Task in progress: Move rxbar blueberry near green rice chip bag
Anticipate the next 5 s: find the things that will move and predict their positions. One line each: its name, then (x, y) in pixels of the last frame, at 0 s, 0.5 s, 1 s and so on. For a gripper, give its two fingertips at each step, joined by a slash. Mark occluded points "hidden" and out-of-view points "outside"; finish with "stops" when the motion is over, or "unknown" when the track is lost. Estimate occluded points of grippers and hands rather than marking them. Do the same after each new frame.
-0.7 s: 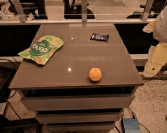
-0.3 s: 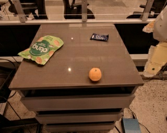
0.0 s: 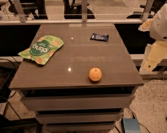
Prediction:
robot gripper with yellow fingers: (142, 72)/(139, 29) (126, 59)/(127, 25) (118, 54)/(121, 24) (113, 52)/(119, 25) (108, 49)/(116, 27) (103, 48)/(114, 29) (99, 47)/(110, 31) (96, 46)/(107, 32) (97, 45)/(106, 33) (97, 44)/(104, 35) (97, 43)/(101, 37)

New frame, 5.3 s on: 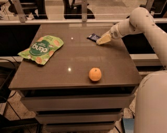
dark blue rxbar: (96, 39) (96, 32) (96, 26) (87, 31) (79, 38) (69, 42) (61, 47) (57, 50) (55, 52) stops
green rice chip bag: (41, 50) (41, 50) (41, 50) (41, 50) (41, 50) (41, 50) (40, 49) (36, 49) (35, 48) stops
robot gripper with yellow fingers: (97, 43)/(100, 39) (98, 34)/(100, 29) (99, 27)/(101, 22) (90, 31)/(93, 26) (82, 37)/(83, 33) (72, 42)/(73, 37) (62, 46)/(63, 41) (60, 49)/(60, 45) (59, 51)/(60, 48) (60, 54)/(62, 45) (65, 55)/(68, 40)

